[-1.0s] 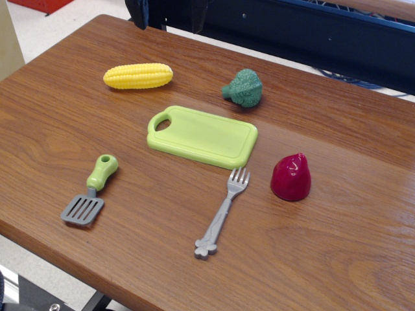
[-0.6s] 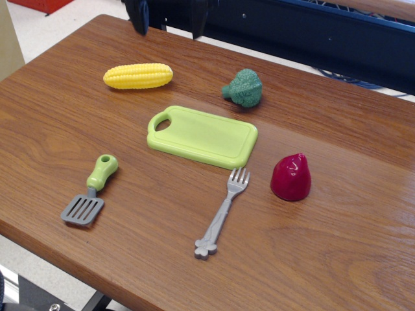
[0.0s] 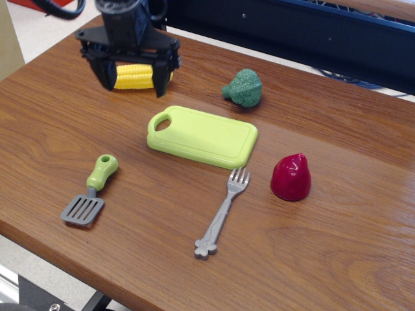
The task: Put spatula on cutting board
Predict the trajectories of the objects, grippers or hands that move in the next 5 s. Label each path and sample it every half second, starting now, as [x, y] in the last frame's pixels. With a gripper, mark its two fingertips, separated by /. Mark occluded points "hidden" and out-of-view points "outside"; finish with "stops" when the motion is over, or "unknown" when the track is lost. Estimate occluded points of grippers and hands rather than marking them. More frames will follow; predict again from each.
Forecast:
green-handled gray spatula: [91, 191] [91, 191] [91, 191] [91, 191] [91, 191] [99, 180] [144, 129] [197, 103] [223, 108] [204, 118] [191, 128]
black robot gripper: [109, 90]/[160, 97] [99, 138]/[149, 148] [87, 155]/[137, 167] [80, 171]/[128, 181] [89, 177]/[128, 185] [97, 168]/[123, 170] [128, 124]/[152, 115] [171, 106]/[186, 91] [196, 114]/[205, 98] [177, 123]/[187, 107] [171, 132]/[193, 104]

